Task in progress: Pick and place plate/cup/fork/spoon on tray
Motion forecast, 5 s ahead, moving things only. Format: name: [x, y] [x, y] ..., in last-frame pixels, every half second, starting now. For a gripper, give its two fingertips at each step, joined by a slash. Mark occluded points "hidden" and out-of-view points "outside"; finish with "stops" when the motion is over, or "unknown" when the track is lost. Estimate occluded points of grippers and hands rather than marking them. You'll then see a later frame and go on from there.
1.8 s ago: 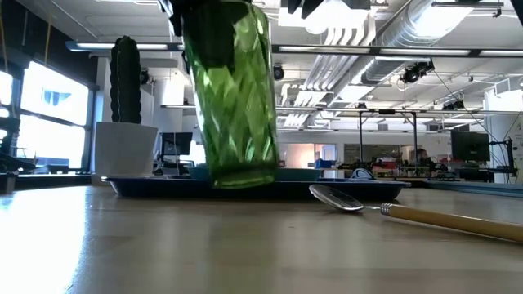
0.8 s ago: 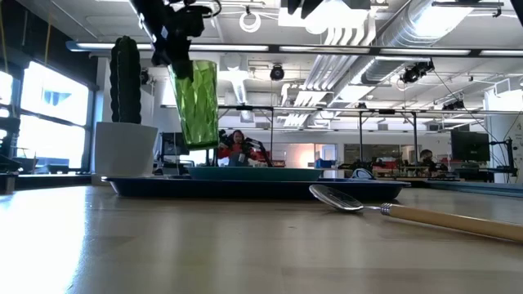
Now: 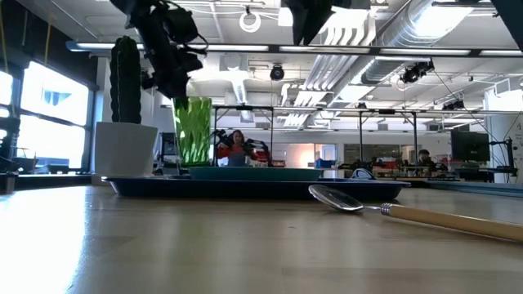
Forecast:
green textured glass: [193, 133] [190, 145] stops
robot's left gripper: [185, 108]/[185, 108] [181, 124]/[181, 124] [181, 125]/[182, 125] [181, 124]/[185, 123] [181, 111]/[185, 110] [184, 78]/[188, 76] [194, 51]/[197, 47] [202, 39]/[203, 34] [204, 29]/[204, 23] [204, 23]/[204, 17] [204, 23]/[204, 17]
robot's right gripper: [298, 46]/[306, 46] [299, 48]/[307, 48] [299, 48]/[307, 48] [299, 48]/[307, 48] [299, 48]/[306, 49] [295, 35]/[304, 40] [310, 25]/[323, 32] [330, 19]/[348, 29] [360, 30]/[388, 44] [368, 80]/[400, 93] [386, 142]/[420, 151]

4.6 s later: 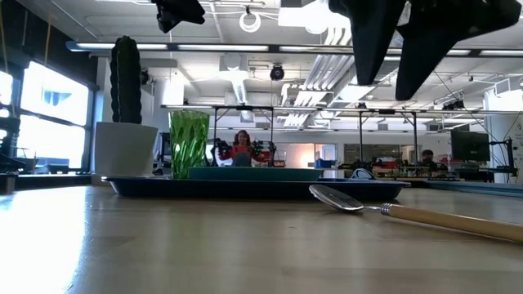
spoon with wooden handle: [421, 216] [421, 216] [421, 216] [422, 215] [424, 215] [425, 215] [389, 204] [354, 188] [320, 147] [322, 128] [334, 114]
robot's left gripper: [204, 23]/[204, 17] [204, 23]/[204, 17] [204, 24]/[204, 18] [204, 25]/[204, 19] [204, 25]/[204, 19] [204, 25]/[204, 19] [204, 25]/[204, 19] [204, 25]/[204, 19] [199, 29]/[199, 24] [199, 30]/[199, 24] [198, 37]/[199, 33]
robot's right gripper: [369, 90]/[402, 103] [388, 151]/[422, 159] [388, 177]/[415, 182] [388, 222]/[413, 223] [404, 225]/[408, 225] [398, 220]/[402, 221] [370, 203]/[374, 204] [324, 182]/[328, 183] [304, 147]/[308, 148] [314, 105]/[317, 106] [330, 116]/[333, 116]

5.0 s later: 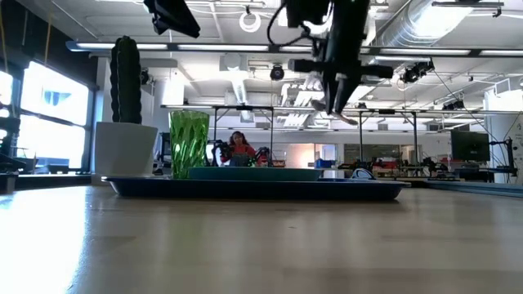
spoon with wooden handle: [334, 114] [338, 150] [338, 169] hidden hidden hidden hidden hidden hidden hidden hidden
robot's left gripper: [198, 37]/[199, 33] [196, 43]/[197, 40] [195, 47]/[196, 44] stops
robot's right gripper: [330, 116]/[333, 116] [334, 148]/[336, 148] [334, 175]/[336, 175] [333, 186]/[336, 186] [334, 186]/[337, 186] [333, 186]/[341, 187] [330, 186]/[343, 187] [329, 170]/[342, 172] [330, 133]/[345, 137] [354, 121]/[373, 126] [443, 115]/[472, 119]

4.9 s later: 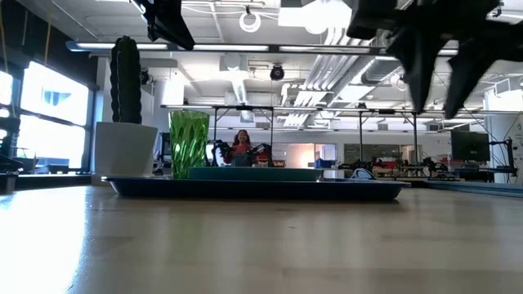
robot's right gripper: [421, 116]/[447, 120] [520, 110]/outside outside outside outside outside outside outside outside outside outside

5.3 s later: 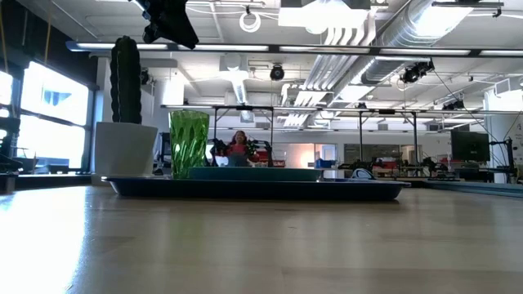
fork with wooden handle: hidden hidden hidden hidden [507, 194] [495, 207] [495, 207] [495, 207] [496, 207] [479, 199] [435, 175]
robot's right gripper: outside outside outside outside outside outside [494, 177]/outside [512, 199]/outside outside outside [427, 181]/[435, 182]

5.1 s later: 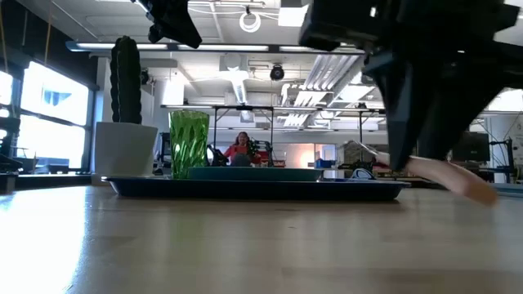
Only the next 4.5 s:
fork with wooden handle: [427, 170] [313, 133] [217, 57] [203, 33] hidden hidden hidden hidden hidden hidden
robot's left gripper: [198, 47]/[200, 44] [200, 41]/[202, 36] [193, 30]/[193, 23] [192, 29]/[192, 22] [189, 9]/outside outside outside outside outside outside
robot's right gripper: [405, 171]/[413, 173] [304, 130]/[311, 134] [224, 59]/[229, 65] [209, 37]/[213, 43] outside outside outside outside outside outside

